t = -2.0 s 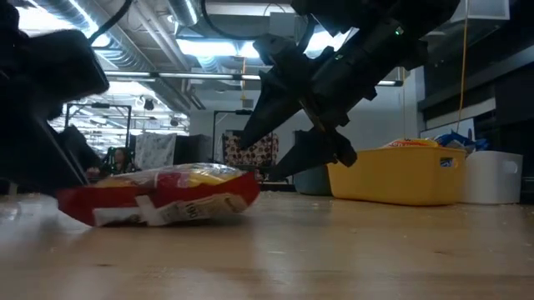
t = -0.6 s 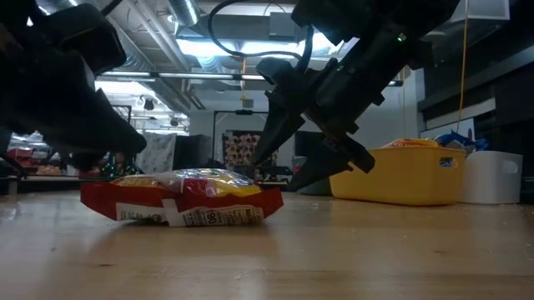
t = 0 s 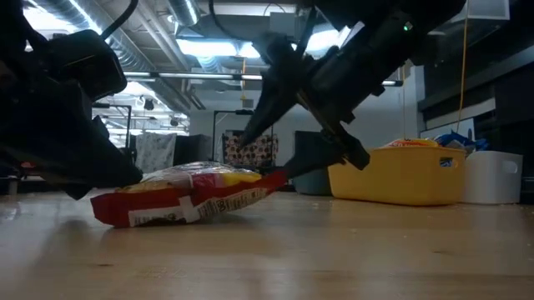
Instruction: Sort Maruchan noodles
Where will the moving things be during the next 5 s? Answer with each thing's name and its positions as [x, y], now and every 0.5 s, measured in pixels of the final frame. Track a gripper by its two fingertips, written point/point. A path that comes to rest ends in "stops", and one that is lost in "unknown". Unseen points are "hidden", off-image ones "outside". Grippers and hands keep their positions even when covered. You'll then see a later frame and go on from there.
red Maruchan noodle packet: [188, 194] [190, 192] [193, 190] [196, 188] [202, 183] [198, 167] [198, 142] [242, 97] [301, 105] [319, 125] [322, 135]
robot's left gripper: [138, 185]/[138, 185] [134, 193]/[134, 193] [134, 199]/[134, 199] [143, 202]/[143, 202] [152, 210]/[152, 210] [143, 194]/[143, 194] [132, 103]/[132, 103] [153, 54]/[153, 54] stops
robot's right gripper: [242, 148]/[276, 180] [224, 154]/[257, 188] [202, 159]/[233, 200] [200, 156]/[228, 194] [197, 170]/[225, 205] [195, 170]/[205, 185] [190, 141]/[200, 159] [230, 80]/[235, 93] [301, 109]/[308, 116] [316, 122]/[323, 129] [315, 135]/[322, 141]

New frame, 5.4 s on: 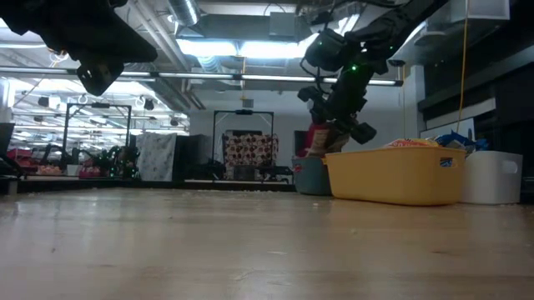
robot's left gripper: [156, 55]/[156, 55] [156, 55]/[156, 55] [156, 55]/[156, 55] [160, 27]/[160, 27] outside outside outside outside [148, 41]/[148, 41] [154, 71]/[154, 71] [153, 84]/[153, 84]
robot's right gripper: [315, 139]/[322, 145] [311, 135]/[327, 147] [324, 127]/[344, 139] [326, 99]/[348, 111] outside outside/[376, 20] outside outside/[442, 10] [420, 28]/[408, 57] [408, 82]/[405, 104] [417, 68]/[407, 95]

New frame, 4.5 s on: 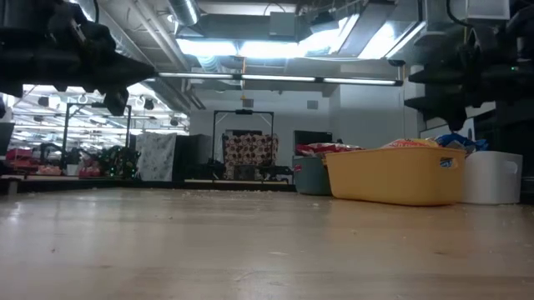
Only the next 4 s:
robot's left gripper: [154, 71]/[154, 71] [153, 84]/[153, 84] stops
robot's right gripper: [408, 82]/[405, 104] [417, 68]/[407, 95] [419, 69]/[408, 96] [429, 64]/[414, 95] stops

